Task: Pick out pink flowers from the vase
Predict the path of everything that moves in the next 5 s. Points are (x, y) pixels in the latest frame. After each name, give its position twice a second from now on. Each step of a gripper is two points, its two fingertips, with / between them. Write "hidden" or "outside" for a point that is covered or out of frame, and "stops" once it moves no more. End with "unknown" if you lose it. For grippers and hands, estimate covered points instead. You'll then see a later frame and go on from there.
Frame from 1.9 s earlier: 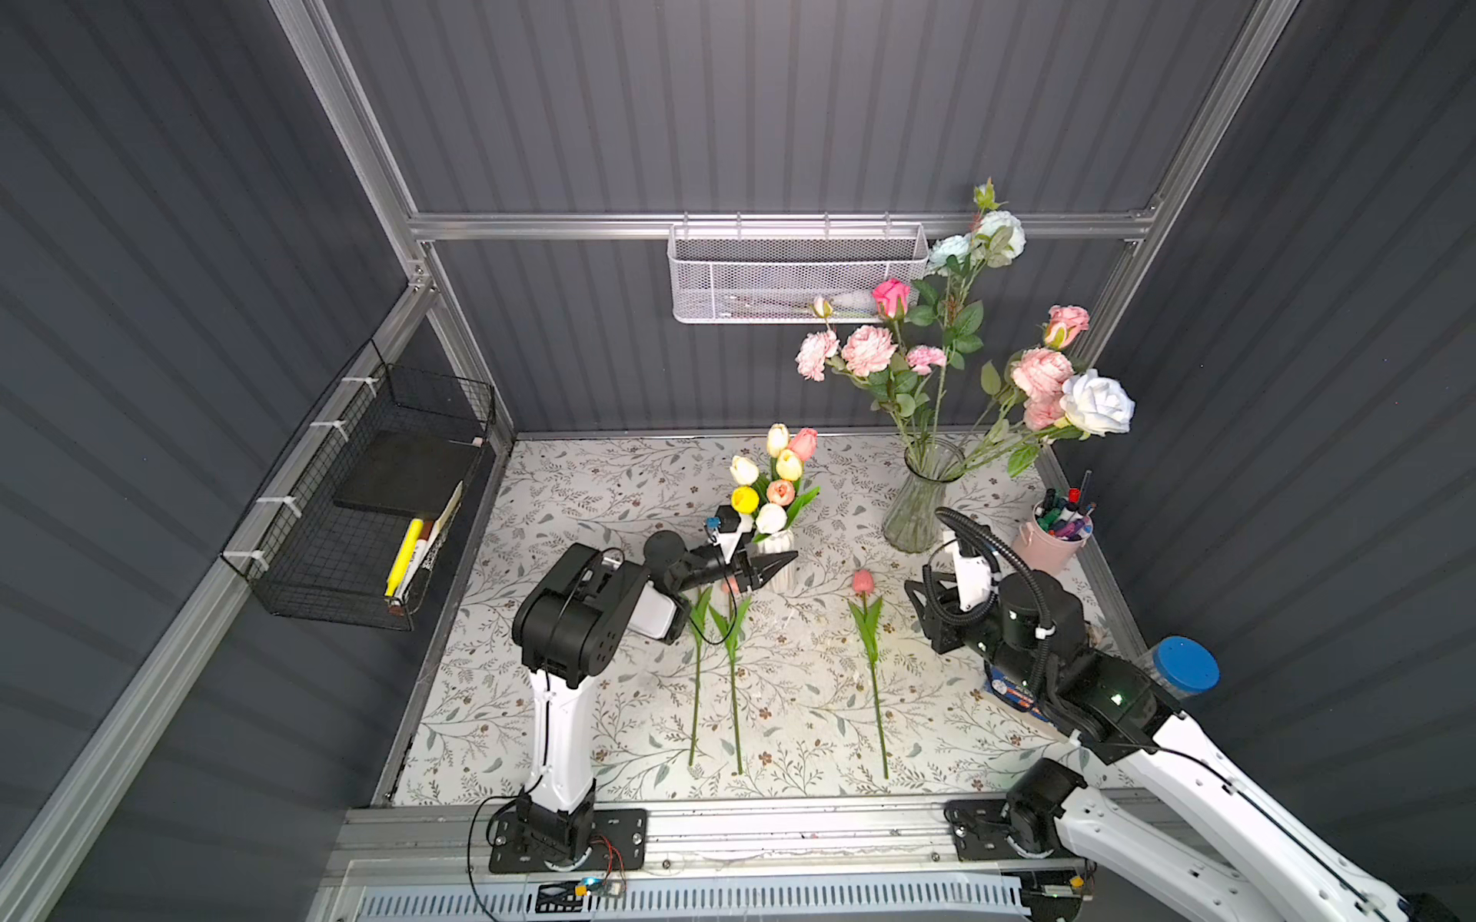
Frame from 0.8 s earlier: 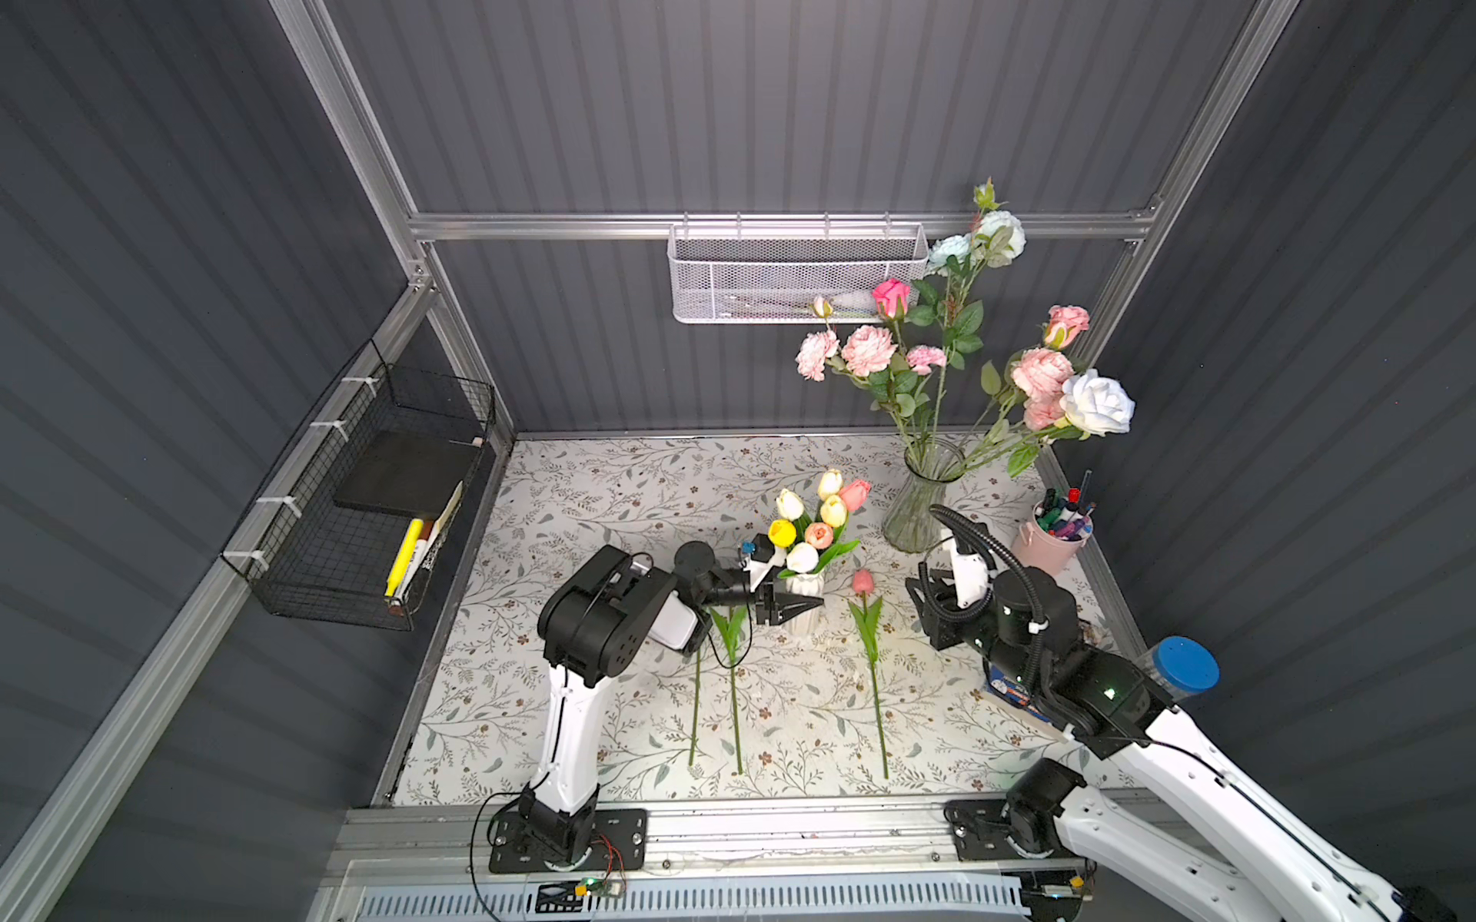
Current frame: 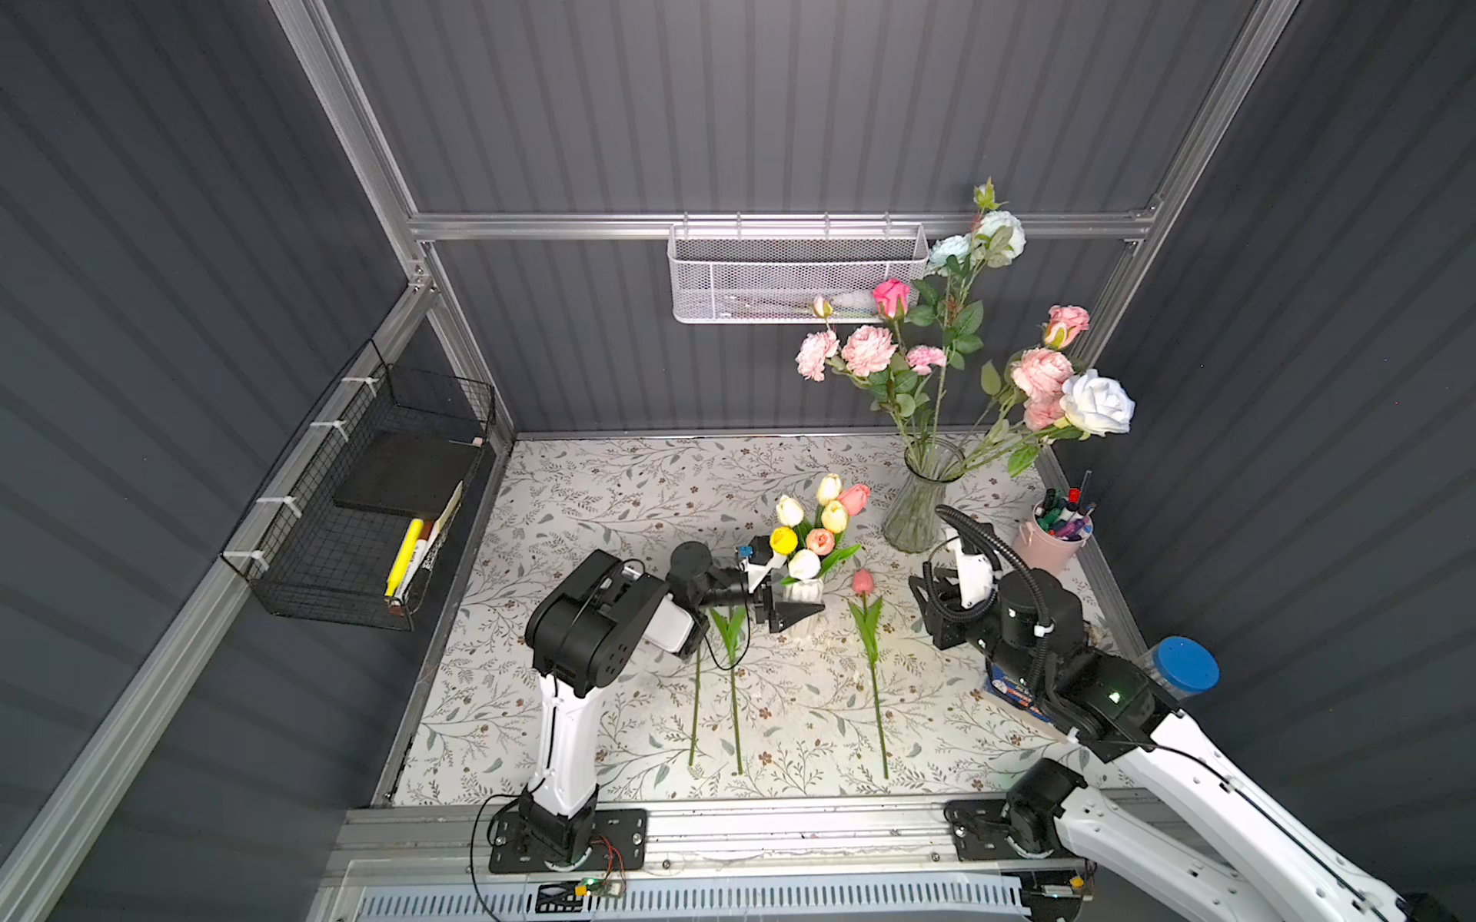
pink tulip: (812, 567) (812, 567) (814, 567) (814, 566) (814, 565) (814, 565) (814, 564) (813, 563) (812, 561) (817, 547) (821, 533)
robot's left gripper: (816, 555)/(823, 604) (810, 549)/(820, 606) (789, 556)/(804, 617) (752, 553)/(778, 610) (713, 558)/(751, 614) stops
robot's right gripper: (912, 578)/(936, 571) (917, 579)/(941, 571) (923, 580)/(947, 571) (904, 586)/(917, 574) (854, 567)/(856, 564) (835, 557)/(838, 549) (830, 560)/(836, 547) (817, 560)/(823, 546) (813, 551)/(820, 538) (814, 540)/(815, 539) (828, 505)/(828, 504)

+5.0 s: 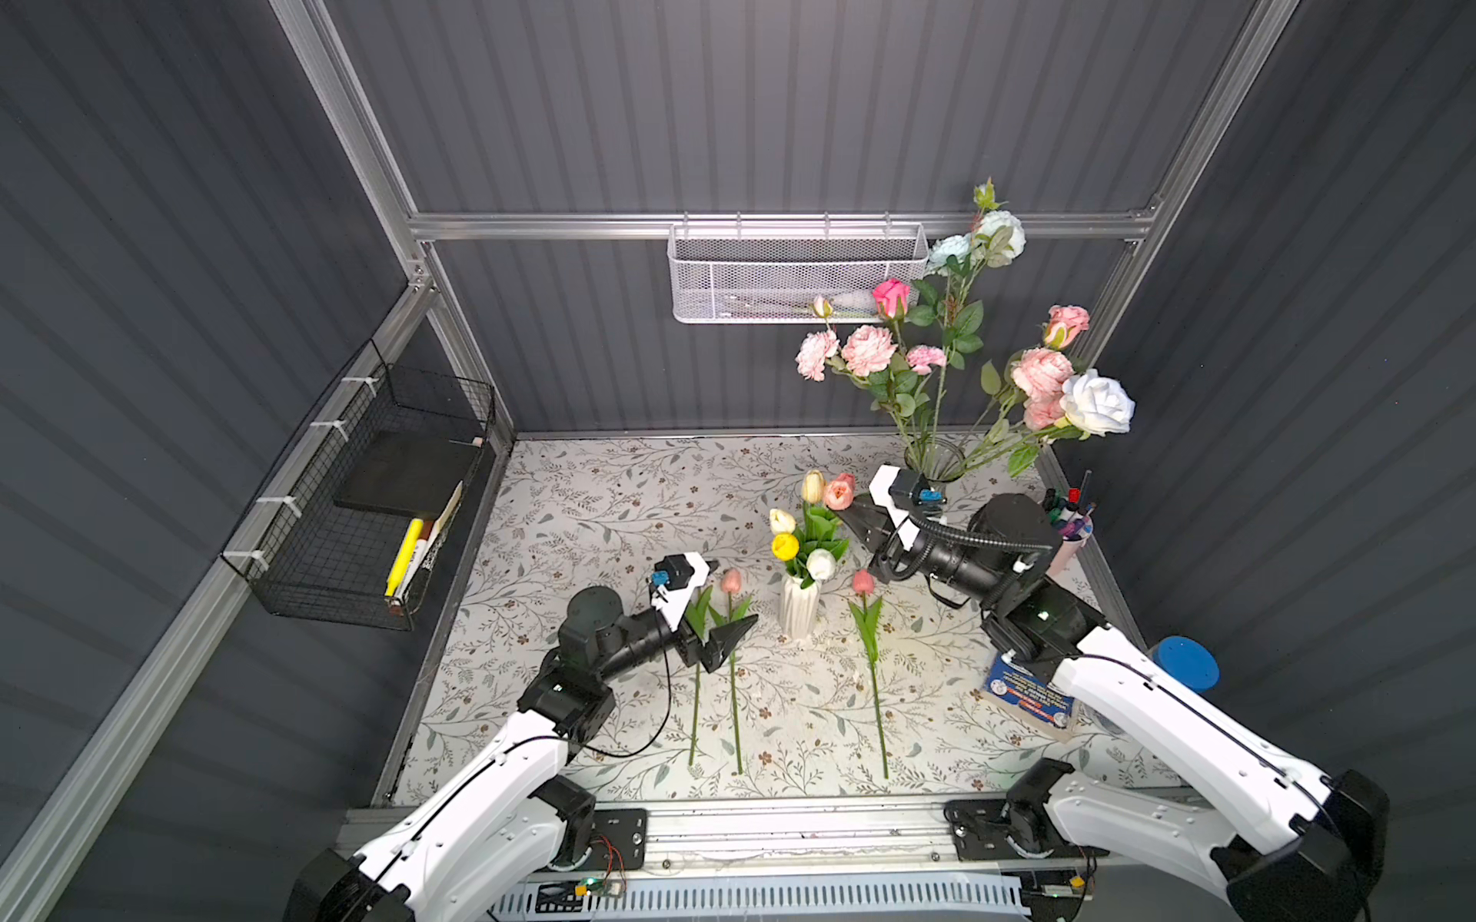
pink tulip: (821, 532) (858, 431) (996, 417) (935, 548) (920, 619) (909, 644) stops
robot's left gripper: (718, 566)/(755, 615) (716, 564)/(754, 612) (709, 557)/(750, 603) (702, 551)/(746, 595) (694, 548)/(741, 591) (696, 549)/(741, 591) (697, 550)/(742, 592) (709, 552)/(752, 598) (730, 567)/(766, 619) stops
robot's right gripper: (829, 501)/(829, 500) (876, 402)/(876, 400) (1007, 390)/(1008, 389) (932, 495)/(933, 495) (923, 566)/(923, 566) (908, 589)/(908, 589) (893, 594)/(911, 594) (900, 547)/(915, 546) (856, 522)/(865, 515) (850, 511)/(860, 500) (841, 518)/(851, 505)

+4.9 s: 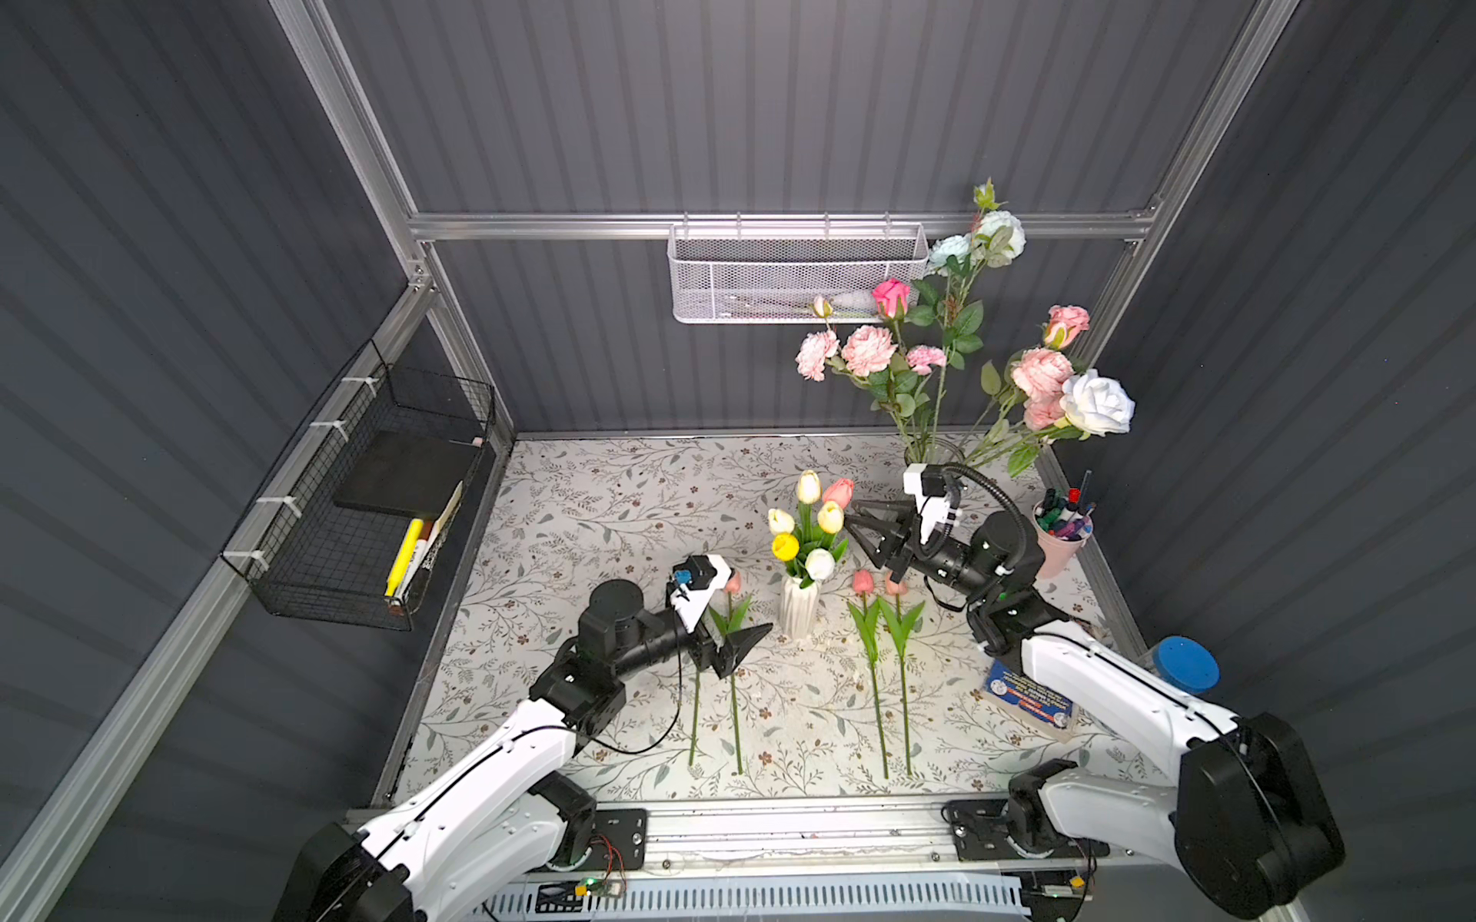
pink tulip: (823, 537) (823, 537) (823, 537) (822, 536) (822, 531) (823, 522) (823, 516) (825, 498) (842, 467) (856, 445) (867, 422)
robot's left gripper: (735, 573)/(770, 624) (735, 574)/(770, 624) (735, 575)/(770, 625) (736, 577)/(771, 626) (737, 577)/(771, 626) (737, 577)/(771, 626) (737, 578)/(771, 627) (737, 578)/(771, 627) (737, 577)/(771, 627) (736, 577)/(770, 626) (730, 527)/(771, 579)
robot's right gripper: (844, 519)/(854, 506) (833, 519)/(842, 506) (823, 516)/(832, 502) (820, 515)/(826, 506) (821, 510)/(823, 507) (828, 494)/(831, 491) (828, 495)/(832, 490) (839, 475)/(840, 473) (858, 437)/(859, 435) (874, 415)/(876, 412) (887, 393)/(889, 390)

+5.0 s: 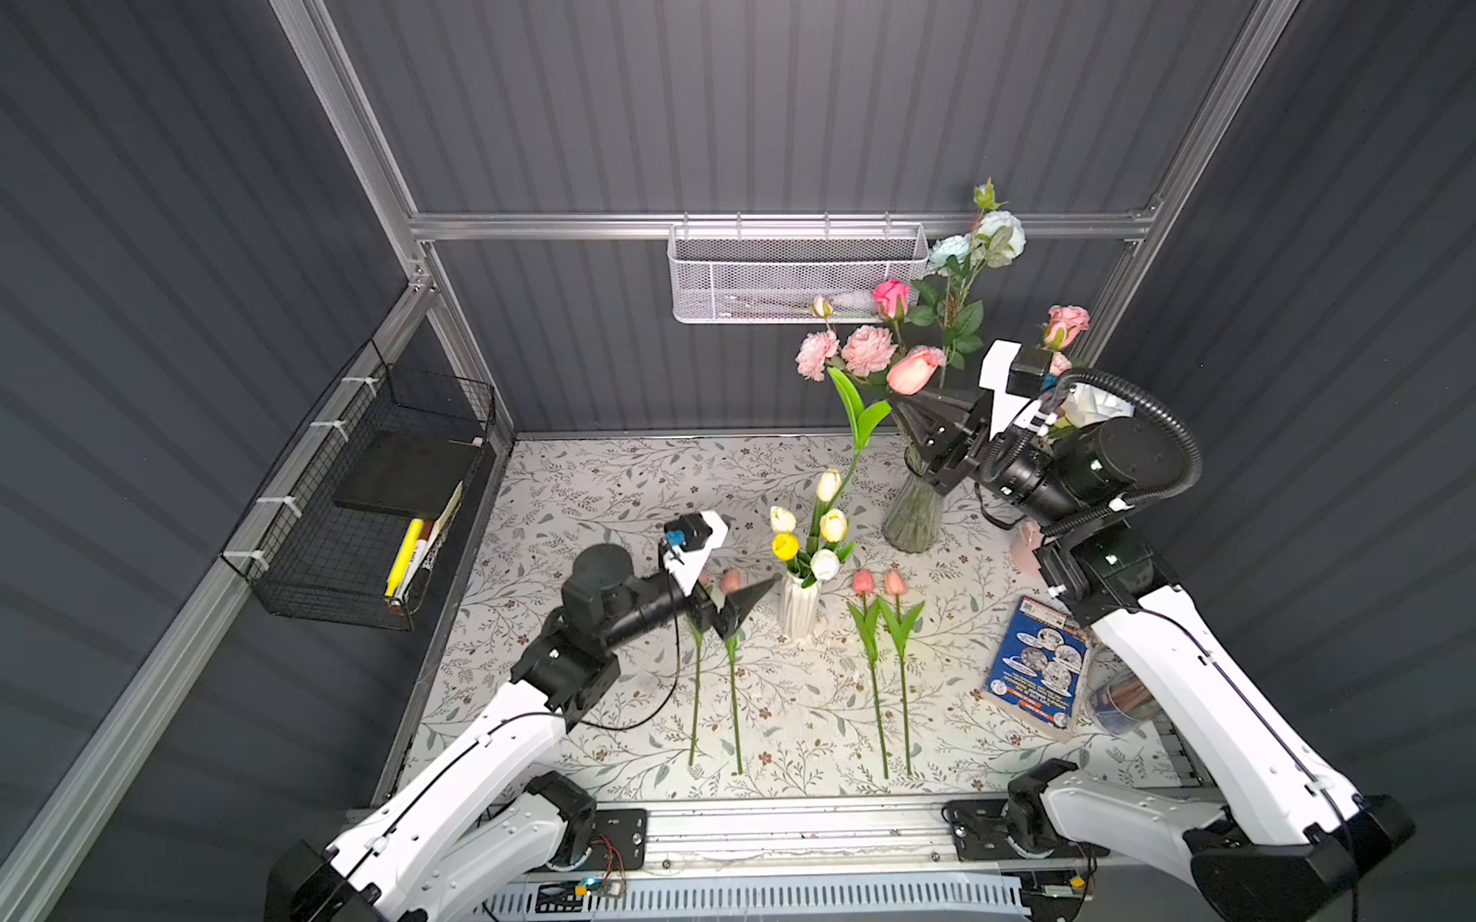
pink tulip: (867, 422) (879, 376) (830, 384) (775, 394) (712, 406) (661, 438) (659, 552) (659, 628) stops
robot's left gripper: (730, 527)/(771, 580) (758, 408)/(805, 466) (790, 385)/(826, 447) (796, 425)/(805, 440) (761, 448)/(761, 449) (676, 525)/(677, 525) (663, 637)/(664, 636) (671, 672)/(672, 672) (659, 674)/(682, 669) (637, 656)/(680, 645) (632, 599)/(692, 592)
robot's right gripper: (887, 393)/(889, 390) (913, 342)/(915, 338) (833, 359)/(835, 355) (831, 363)/(833, 358) (824, 420)/(850, 366) (867, 476)/(909, 430) (900, 507)/(946, 480) stops

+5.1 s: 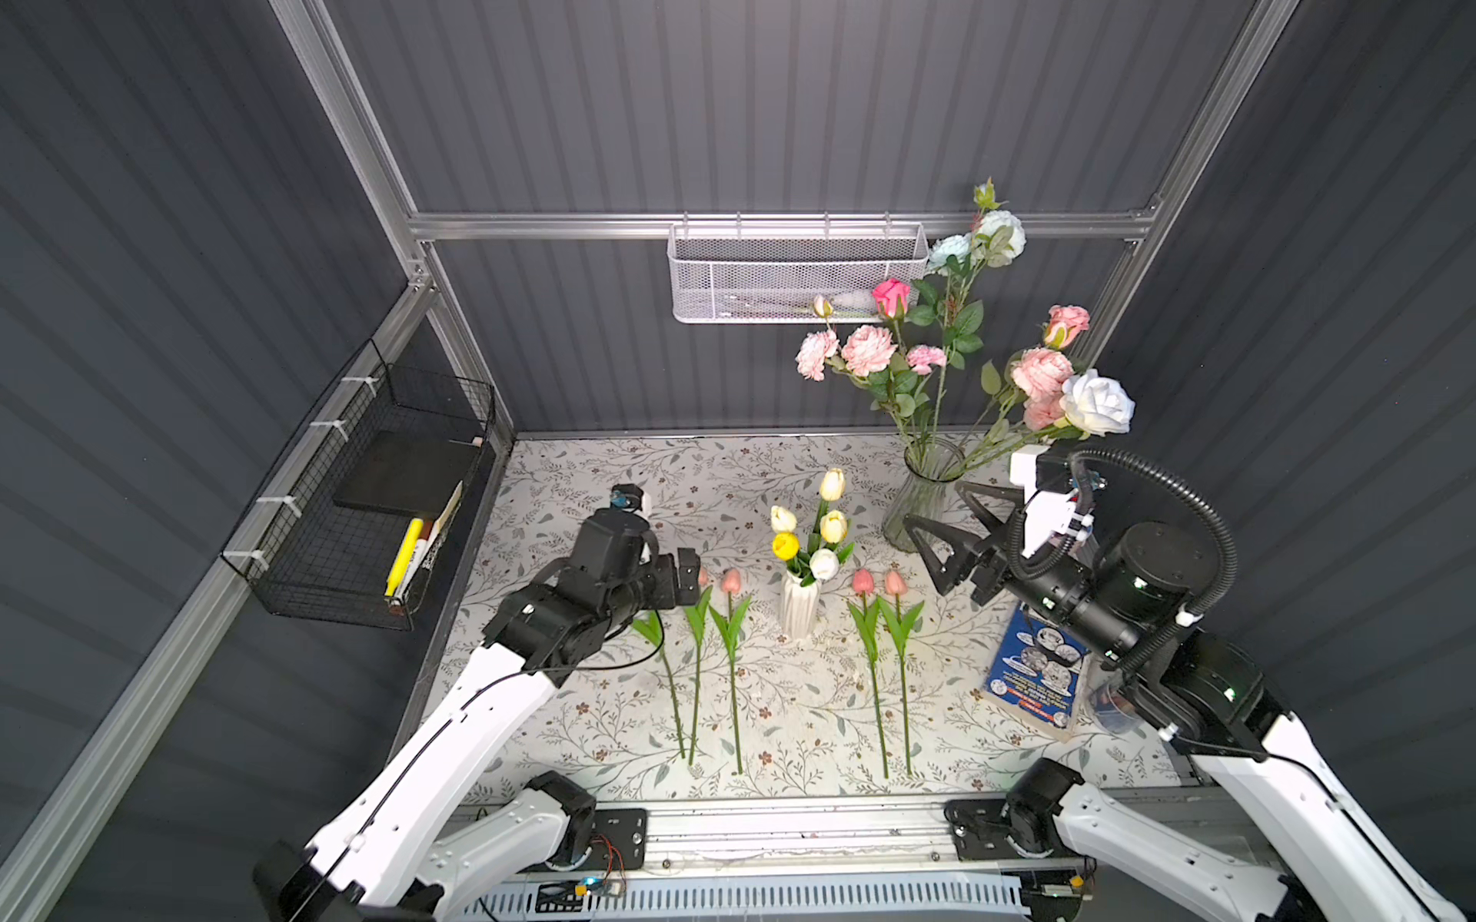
pale pink rose stem with two blooms: (874, 392) (874, 392) (874, 392) (874, 392) (874, 392) (874, 392) (874, 392) (874, 392) (873, 391) (872, 390) (887, 350)
robot's left gripper: (634, 565)/(697, 564) (647, 517)/(709, 541) (661, 529)/(719, 553) (662, 555)/(718, 588) (662, 565)/(717, 601) stops
robot's right gripper: (907, 516)/(957, 486) (957, 480)/(1031, 464) (912, 464)/(963, 450) (907, 440)/(938, 428) (891, 481)/(915, 461) (894, 465)/(916, 447) (898, 453)/(919, 437) (897, 451)/(917, 437) (903, 441)/(907, 438) (904, 439)/(906, 437) (908, 428)/(910, 426)

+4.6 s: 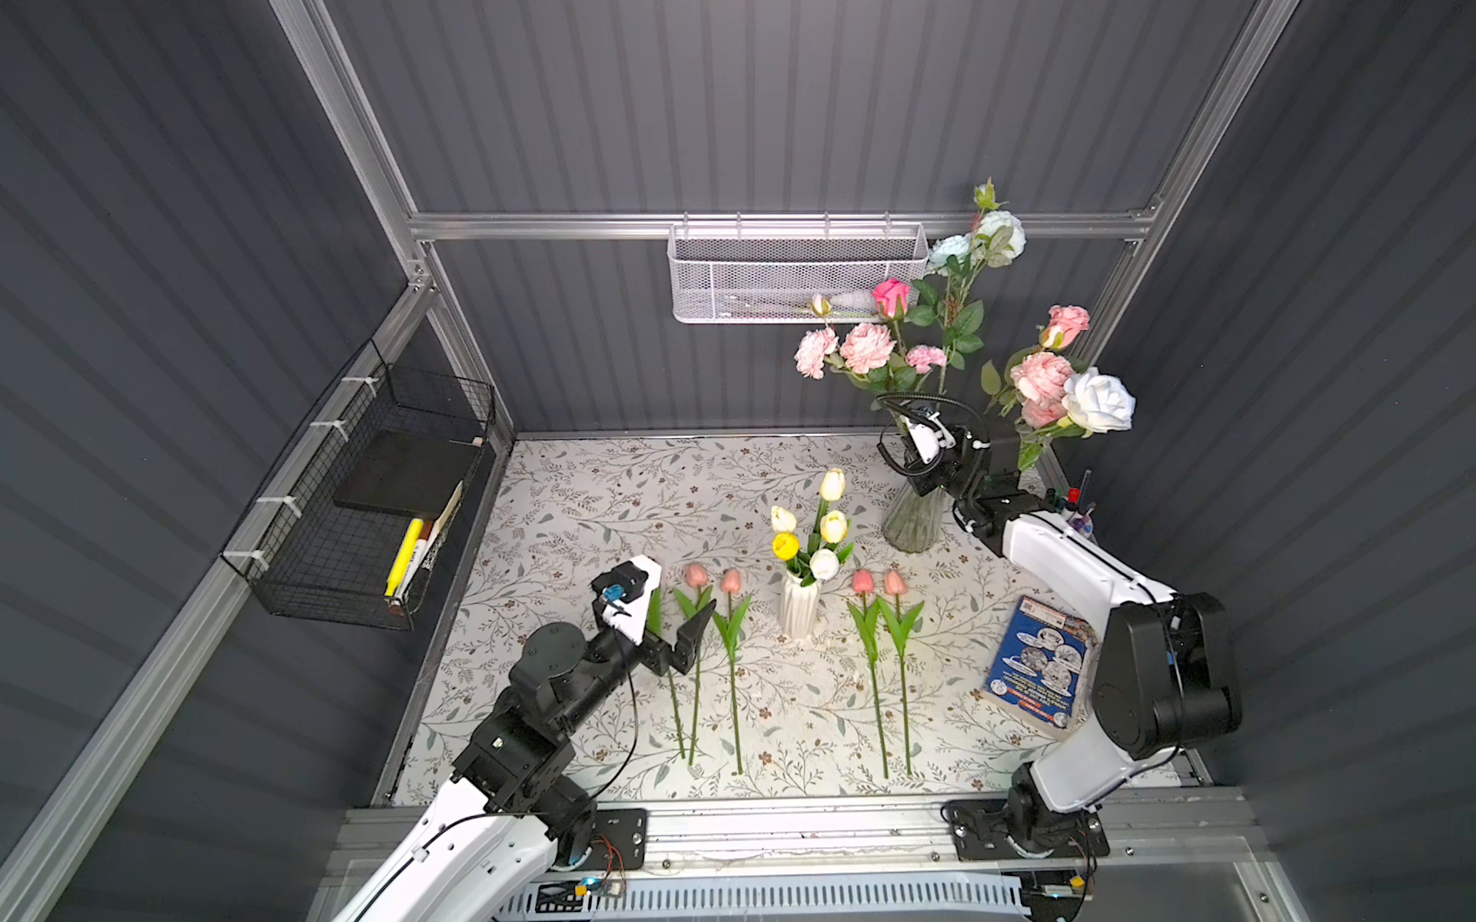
pale pink rose stem with two blooms: (872, 390) (890, 340) (909, 290) (921, 250) (915, 289) (894, 413) (879, 485) (880, 499) (881, 509) stops
robot's left gripper: (658, 564)/(714, 602) (656, 564)/(713, 601) (656, 563)/(713, 601) (657, 563)/(714, 601) (659, 564)/(715, 602) (662, 564)/(717, 602) (664, 565)/(719, 604) (720, 581)/(762, 623) (766, 586)/(801, 631) (783, 564)/(819, 604) (798, 574)/(821, 602)
robot's right gripper: (904, 439)/(906, 437) (911, 420)/(913, 419) (921, 368)/(924, 367) (936, 310)/(939, 308) (936, 383)/(939, 382) (915, 501)/(917, 500) (881, 557)/(884, 557) stops

